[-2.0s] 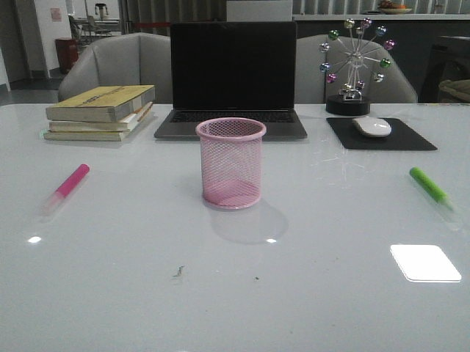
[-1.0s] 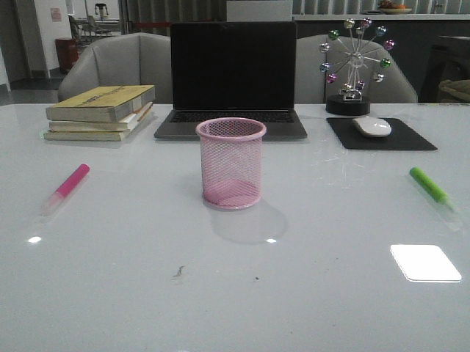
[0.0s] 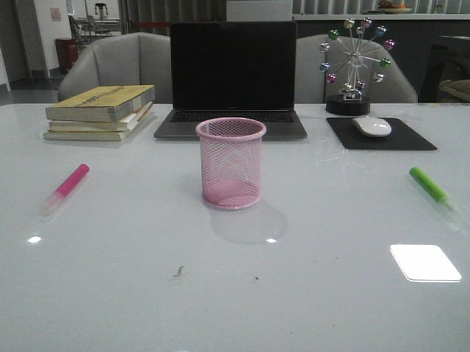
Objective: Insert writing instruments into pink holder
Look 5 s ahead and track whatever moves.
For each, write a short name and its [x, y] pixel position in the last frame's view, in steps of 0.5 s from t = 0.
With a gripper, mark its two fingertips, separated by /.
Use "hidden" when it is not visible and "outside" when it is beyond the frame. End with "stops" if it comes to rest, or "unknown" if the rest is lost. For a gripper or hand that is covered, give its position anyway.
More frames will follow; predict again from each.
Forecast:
green highlighter pen: [433, 190] [433, 190] [433, 190] [433, 190] [433, 190] [433, 190] [433, 190] [433, 190] [433, 190] [433, 189] [411, 149]
robot's right gripper: outside outside outside outside outside [422, 134]/[458, 134] [420, 175]/[454, 173] [415, 194]/[448, 192] [413, 195]/[441, 194] [414, 204]/[442, 204] [417, 204]/[437, 204]

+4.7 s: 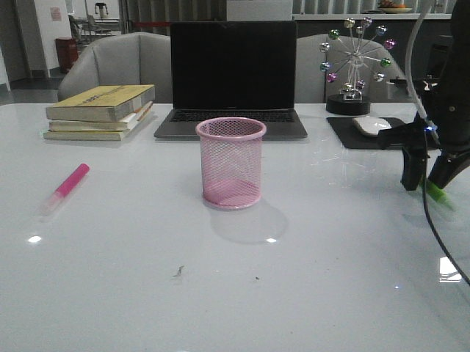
green highlighter pen: [433, 189] [396, 120] [359, 51] [302, 22] [231, 56] [231, 96] [230, 135] [230, 151] stops
robot's left gripper: outside outside outside outside outside outside outside outside outside outside outside/[5, 17]
robot's right gripper: [414, 204]/[441, 204] [415, 196]/[435, 196] [370, 68]/[389, 69] outside [213, 23]/[232, 24] [209, 76]/[227, 75] [203, 81]/[233, 79] outside outside outside outside

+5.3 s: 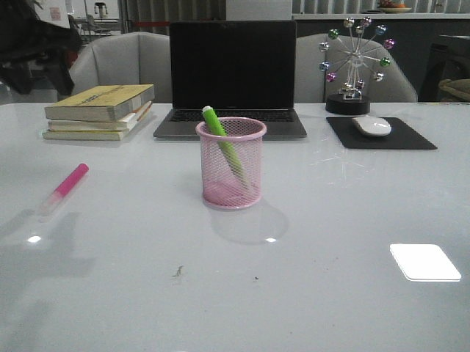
pink highlighter pen: [65, 188] [65, 188] [64, 189] [72, 188] [139, 75] [202, 17] [218, 46] [234, 75] [240, 104] [241, 132] [241, 155]
robot's left gripper: [31, 86]/[63, 86] [58, 172]/[88, 168] [60, 186]/[89, 183] [75, 182]/[88, 180] [137, 44]/[149, 42] outside [247, 33]/[261, 30] [238, 58]/[252, 57] [244, 74]/[267, 73] [209, 26]/[236, 25] outside

